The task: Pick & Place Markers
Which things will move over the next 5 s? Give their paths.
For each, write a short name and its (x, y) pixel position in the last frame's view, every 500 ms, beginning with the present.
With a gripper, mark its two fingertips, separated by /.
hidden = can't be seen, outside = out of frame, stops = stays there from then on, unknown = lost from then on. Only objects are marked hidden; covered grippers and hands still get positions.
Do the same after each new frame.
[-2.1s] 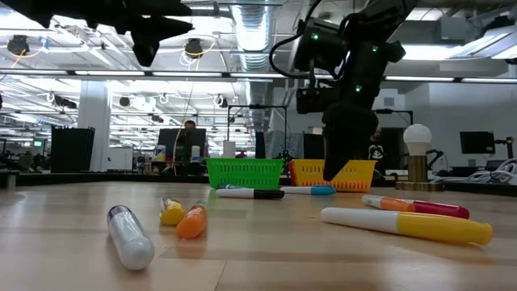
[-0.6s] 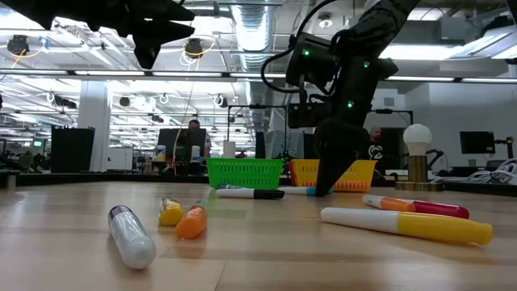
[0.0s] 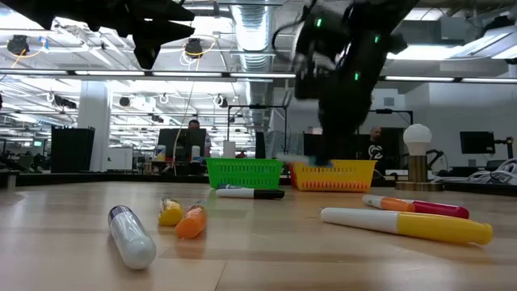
light blue capped marker: (305, 161) (257, 19) hidden hidden hidden hidden hidden hidden hidden hidden hidden
robot's left gripper: (196, 31)/(194, 18) (199, 19)/(196, 5) outside (219, 2)/outside (220, 2)/outside outside outside outside outside outside outside
robot's right gripper: (318, 167)/(318, 167) (266, 30)/(266, 33) outside outside outside outside outside outside outside outside (298, 3)/(294, 20)

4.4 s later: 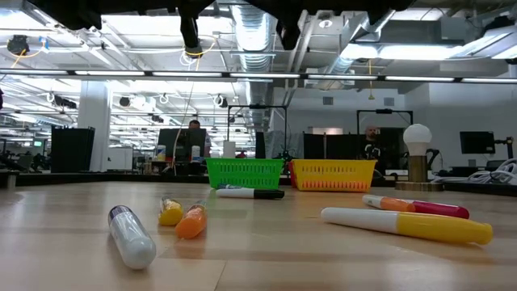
light blue capped marker: hidden hidden hidden (251, 35) (262, 87) (265, 123) (256, 134) (254, 151) hidden hidden hidden
robot's left gripper: outside outside outside (260, 41)/(261, 38) (275, 98)/(276, 97) (268, 129)/(269, 129) (259, 133)/(259, 133) (257, 156)/(258, 156) (256, 155)/(257, 154) (266, 73)/(267, 70) (246, 64)/(245, 59)
robot's right gripper: outside outside/(287, 14) (322, 23)/(320, 37) (334, 40)/(333, 53) (336, 52)/(336, 64) stops

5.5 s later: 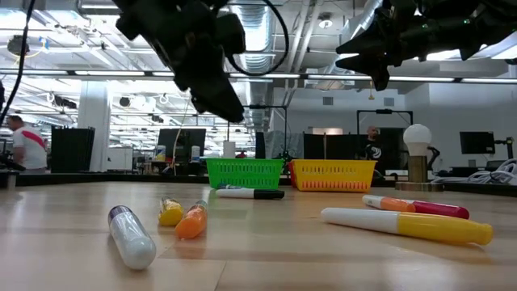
black capped marker: (250, 193) (250, 193) (250, 193) (250, 193) (250, 193) (249, 194) (247, 195) (248, 176) (249, 146) (248, 86) (251, 95)
robot's left gripper: (243, 119)/(241, 111) (265, 127)/(263, 118) (261, 162)/(261, 156) (255, 190)/(255, 188) (254, 194)/(254, 193) (250, 210)/(251, 210) (252, 206)/(252, 205) (256, 186)/(256, 184) (258, 152)/(258, 150) (256, 79)/(257, 77) (253, 79)/(253, 77)

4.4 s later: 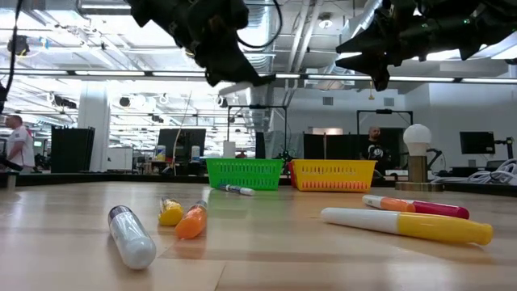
black capped marker: (247, 84) (251, 93) (254, 102) (256, 117) (252, 148) (246, 155) (246, 158) hidden hidden hidden hidden
robot's left gripper: (258, 86)/(258, 83) (251, 81)/(252, 80) (255, 80)/(256, 80) (265, 119)/(267, 119) (259, 146)/(261, 145) (252, 154)/(253, 154) (252, 155)/(254, 154) (252, 139)/(256, 137) (254, 49)/(256, 42) (232, 4)/outside outside

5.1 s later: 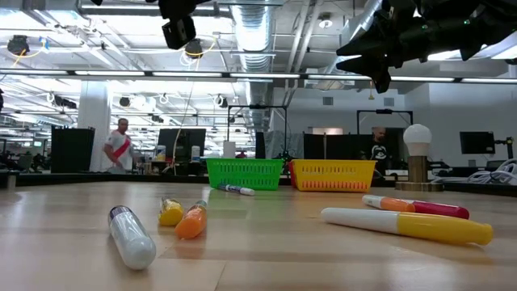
robot's left gripper: outside outside outside (164, 16)/outside outside (196, 48)/(219, 22) (227, 56)/(246, 35) (199, 95)/(220, 79) (198, 143)/(223, 128) (163, 181)/(193, 173) (160, 178)/(190, 170)

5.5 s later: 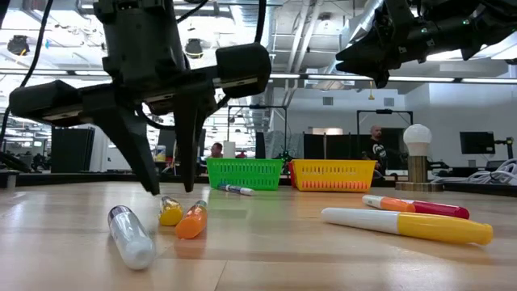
yellow capped marker: (170, 211) (148, 209) (129, 209) (129, 209) (129, 209) (129, 209) (129, 208) (132, 207) (149, 191) (186, 145) (220, 78)
robot's left gripper: (159, 193)/(189, 187) (143, 214)/(175, 209) (113, 216)/(142, 215) (115, 211)/(144, 209) (116, 212)/(147, 210) (118, 213)/(150, 210) (127, 212)/(157, 208) (132, 216)/(143, 215) (150, 209)/(162, 207) (190, 151)/(199, 149) (224, 61)/(230, 56)

